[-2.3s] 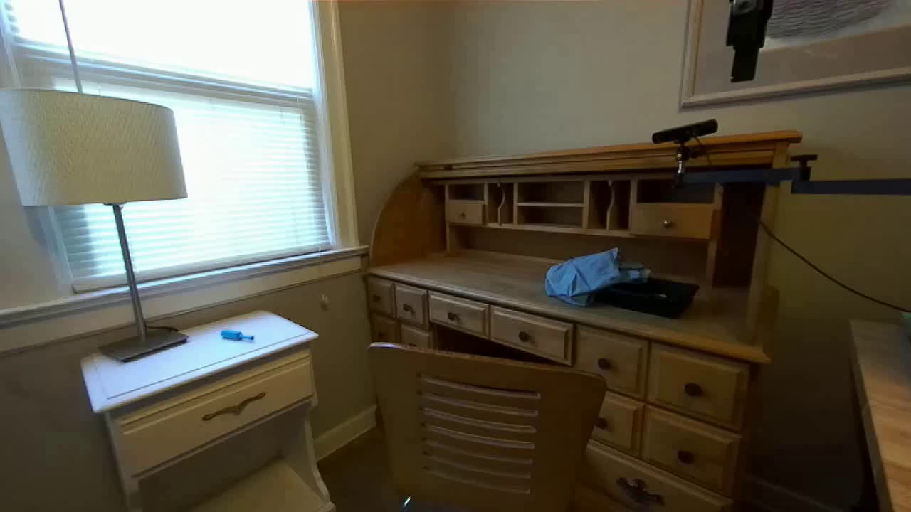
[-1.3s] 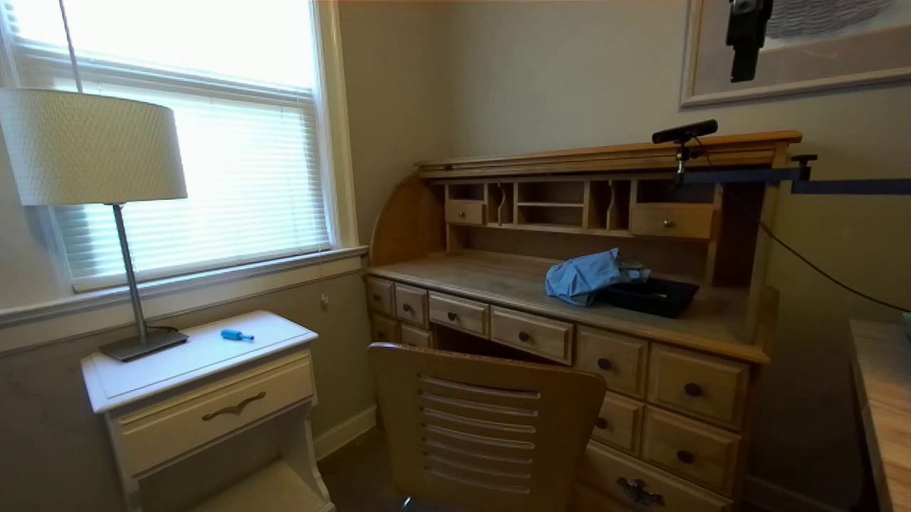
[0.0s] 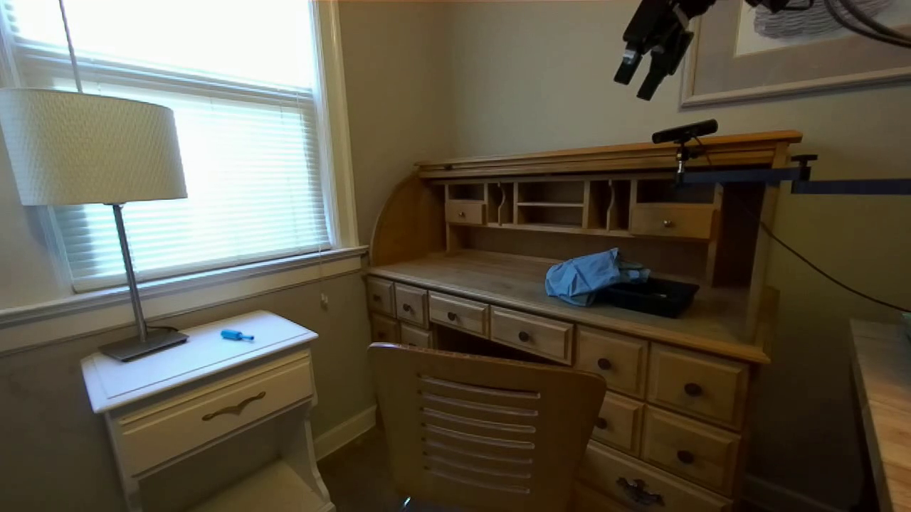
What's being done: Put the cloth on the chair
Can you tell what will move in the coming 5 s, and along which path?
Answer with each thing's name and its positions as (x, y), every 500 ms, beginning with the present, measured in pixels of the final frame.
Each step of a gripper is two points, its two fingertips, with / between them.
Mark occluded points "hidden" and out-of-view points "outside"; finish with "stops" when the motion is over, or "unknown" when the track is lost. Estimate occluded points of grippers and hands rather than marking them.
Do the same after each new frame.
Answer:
gripper: (641, 98)/(621, 84) (631, 130)/(604, 122) (630, 131)/(603, 122) (621, 130)/(595, 125) (590, 137)/(569, 138) (578, 158)/(559, 164) (579, 170)/(558, 176) (591, 172)/(565, 180) (574, 199)/(546, 210) (559, 229)/(535, 243) (566, 246)/(543, 263)

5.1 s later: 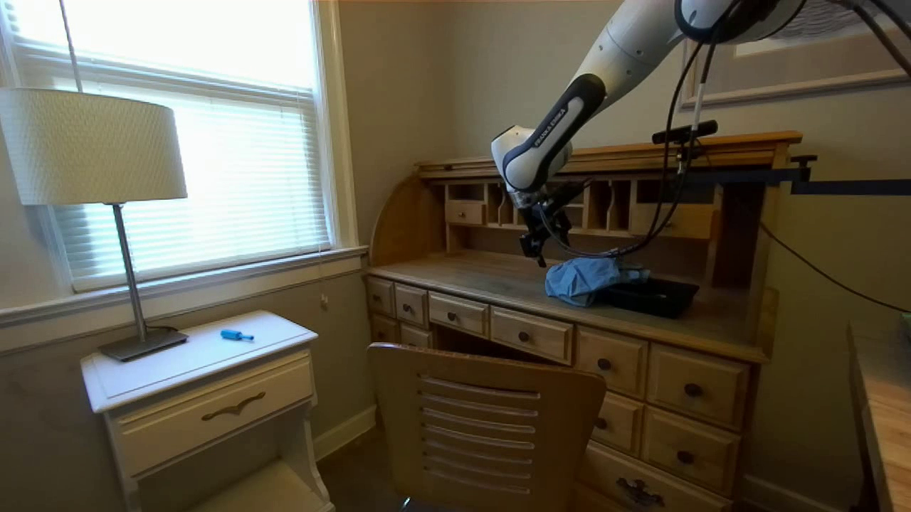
light blue cloth: (589, 276) (589, 276) (589, 276) (589, 276) (589, 276) (589, 276) (587, 275) (568, 271) (525, 284) (483, 296) (454, 309)
gripper: (567, 248)/(545, 265) (571, 252)/(549, 271) (577, 267)/(557, 287) (579, 278)/(560, 299) (579, 278)/(565, 295) (575, 286)/(571, 290) (570, 285)/(570, 285) (517, 244)/(516, 244) (455, 194)/(455, 195) (439, 191)/(439, 192) (436, 209)/(436, 209)

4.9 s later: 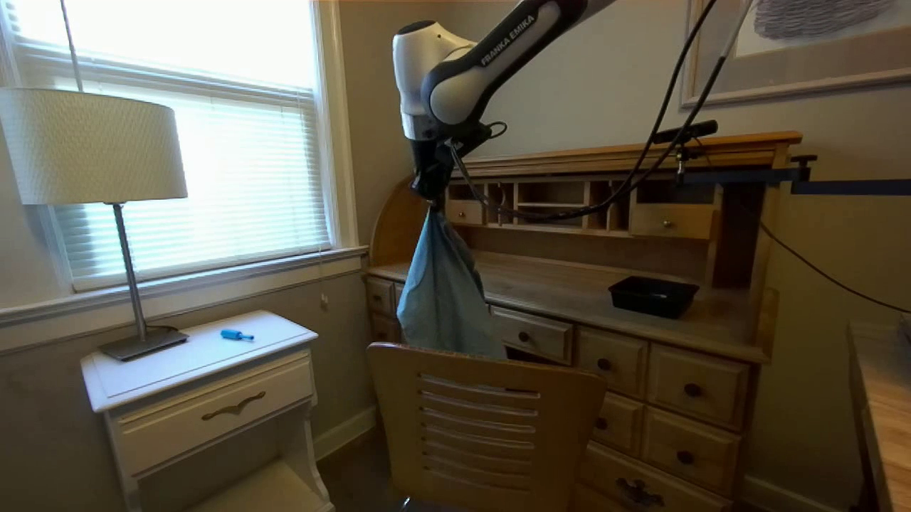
light blue cloth: (446, 307) (459, 328) (466, 351) (468, 360) (465, 348) (458, 338) (415, 314) (357, 310) (333, 337) (362, 357) (385, 378)
gripper: (436, 208)/(436, 208) (447, 231)/(447, 231) (460, 265)/(459, 265) (465, 266)/(465, 266) (456, 241)/(457, 241) (452, 237)/(452, 238) (404, 184)/(404, 184) (327, 171)/(328, 171) (334, 192)/(334, 192) (350, 206)/(351, 206) (390, 234)/(390, 234)

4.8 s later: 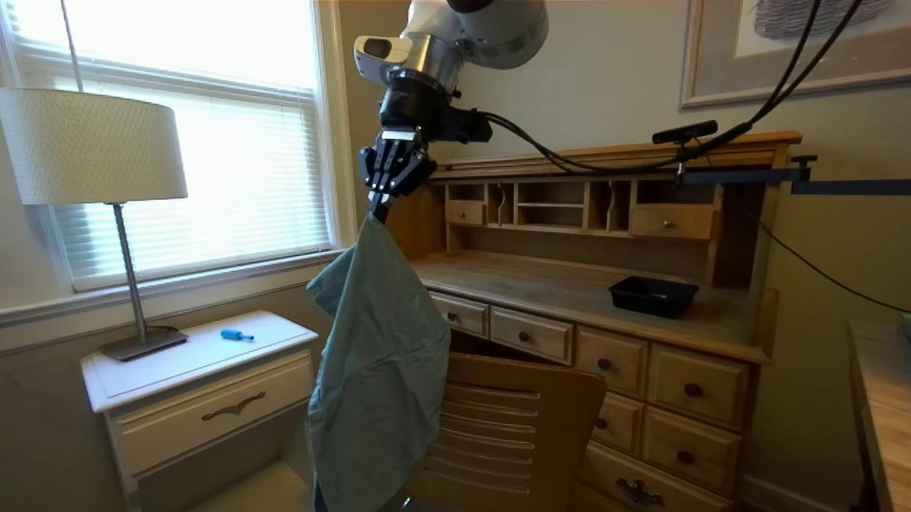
light blue cloth: (379, 370) (395, 390) (386, 385) (403, 392) (423, 397) (433, 391) (449, 393) (469, 404) (486, 406) (509, 398) (541, 395)
gripper: (376, 222)/(377, 222) (412, 254)/(412, 254) (383, 236)/(383, 236) (407, 248)/(407, 248) (455, 271)/(455, 271) (494, 268)/(494, 268) (530, 273)/(530, 273) (531, 273)/(531, 273) (543, 262)/(543, 262) (561, 252)/(560, 252) (588, 258)/(588, 258)

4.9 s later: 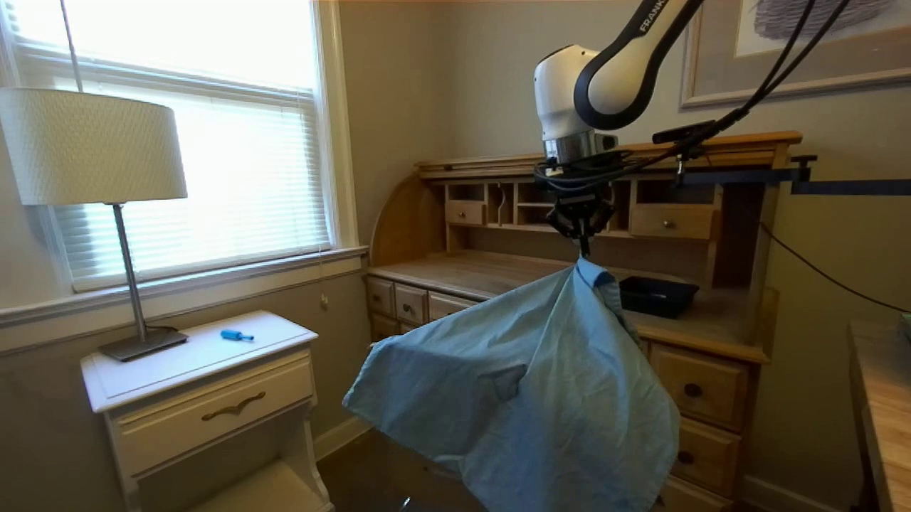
light blue cloth: (538, 393) (549, 401) (542, 393) (517, 357) (505, 353) (500, 350) (456, 342) (423, 340) (416, 347) stops
gripper: (585, 253)/(585, 253) (587, 261)/(587, 261) (551, 242)/(550, 242) (484, 204)/(484, 204) (480, 209)/(480, 208) (471, 208)/(471, 208) (404, 194)/(404, 193) (369, 183)/(368, 183) (351, 206)/(351, 206) (362, 215)/(362, 215) (370, 219)/(369, 218)

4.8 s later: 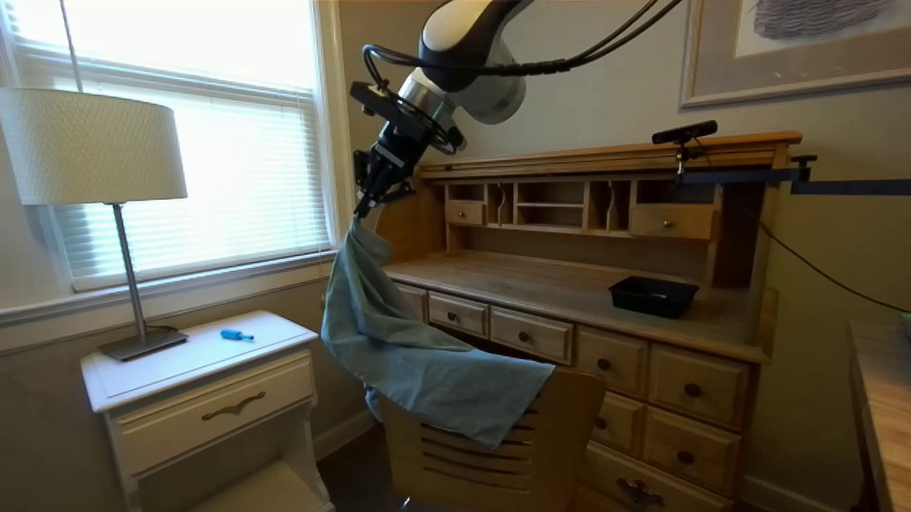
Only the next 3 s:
light blue cloth: (416, 350) (420, 354) (423, 359) (428, 364) (443, 376) (453, 389) (444, 397)
gripper: (360, 215)/(360, 215) (388, 228)/(388, 228) (391, 235)/(391, 235) (373, 254)/(372, 254) (397, 324)/(397, 324) (413, 352)/(401, 351) (398, 331)/(358, 317)

